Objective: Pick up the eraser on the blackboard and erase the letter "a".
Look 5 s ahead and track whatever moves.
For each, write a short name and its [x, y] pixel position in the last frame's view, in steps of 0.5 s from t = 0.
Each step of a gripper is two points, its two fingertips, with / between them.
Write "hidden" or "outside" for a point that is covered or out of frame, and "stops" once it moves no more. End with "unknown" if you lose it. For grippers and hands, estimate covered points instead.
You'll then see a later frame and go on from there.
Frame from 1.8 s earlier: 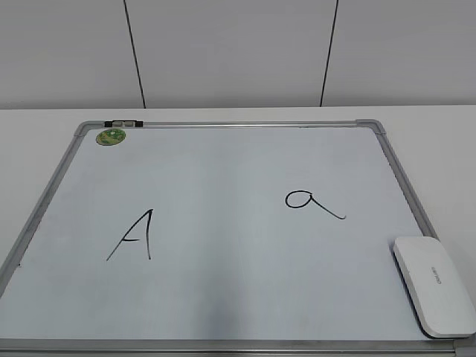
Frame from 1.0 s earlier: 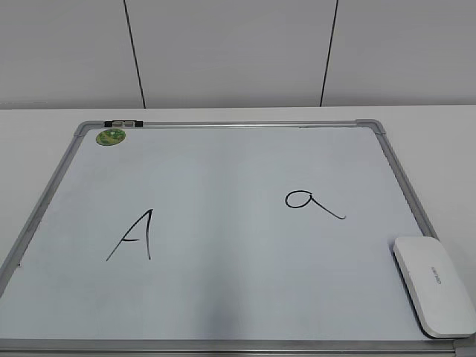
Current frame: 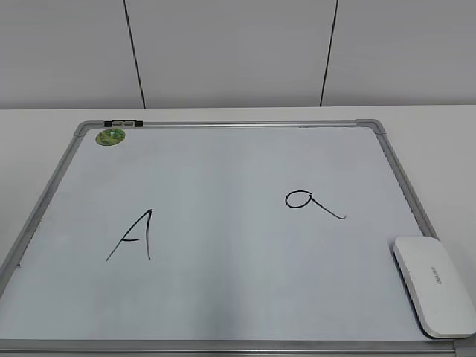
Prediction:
left gripper: outside outside [17, 179]/[0, 186] [24, 183]/[5, 190] [32, 188]/[11, 195] [38, 193]/[17, 201] [41, 200]/[23, 208] [44, 207]/[29, 214] stops

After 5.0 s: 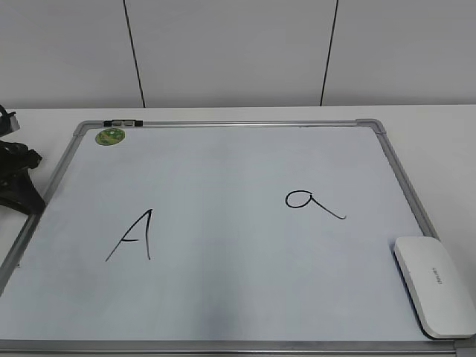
right gripper: outside outside [466, 262]/[475, 265] [439, 270]/[475, 274] [414, 270]/[474, 274] [413, 277]/[472, 279] [411, 285]/[469, 284] [407, 289]/[468, 287] stops

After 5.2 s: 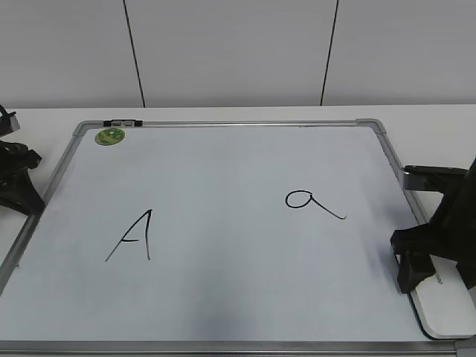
white eraser: [435, 287] [430, 269] [402, 223] [363, 190] [348, 198] [330, 203] [297, 213] [283, 214] [307, 200] [337, 182] [377, 159]
right gripper: [403, 292]/[469, 289] [399, 273]/[461, 269] [373, 227]/[431, 218] [338, 196]/[388, 182] [326, 204]/[370, 189] [310, 211]/[352, 193] [277, 222]/[318, 199] [264, 223]/[304, 199] [286, 208]/[328, 189] [315, 190]/[360, 174] [352, 166]/[403, 152]

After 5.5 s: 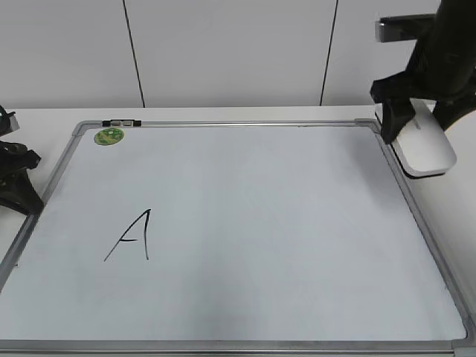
white eraser: [415, 137] [410, 155] [406, 172] [401, 182] [396, 183] [394, 190] stops
left gripper: [42, 210]/[28, 215] [42, 210]/[28, 215] [42, 210]/[28, 215] [42, 210]/[28, 215] [42, 210]/[28, 215] [42, 210]/[28, 215] [42, 210]/[28, 215] [42, 210]/[28, 215] [42, 189]/[22, 196] [21, 146]/[1, 151] outside
right gripper: [387, 143]/[443, 130] [383, 160]/[438, 150] [380, 176]/[432, 171] [376, 186]/[427, 182] [372, 186]/[421, 182] [370, 192]/[419, 188] [371, 188]/[417, 187] [374, 144]/[419, 144] [371, 127]/[414, 128] [388, 94]/[435, 95] [410, 54]/[463, 58]

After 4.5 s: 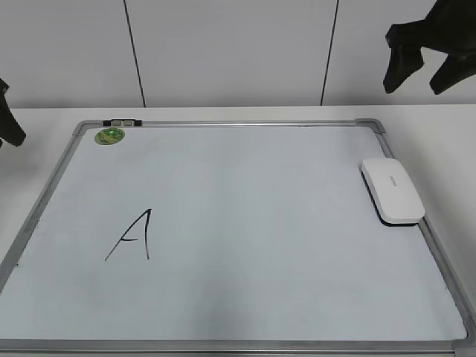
right gripper: [388, 92]/[436, 94] [410, 54]/[463, 58] outside outside outside outside outside outside outside outside outside

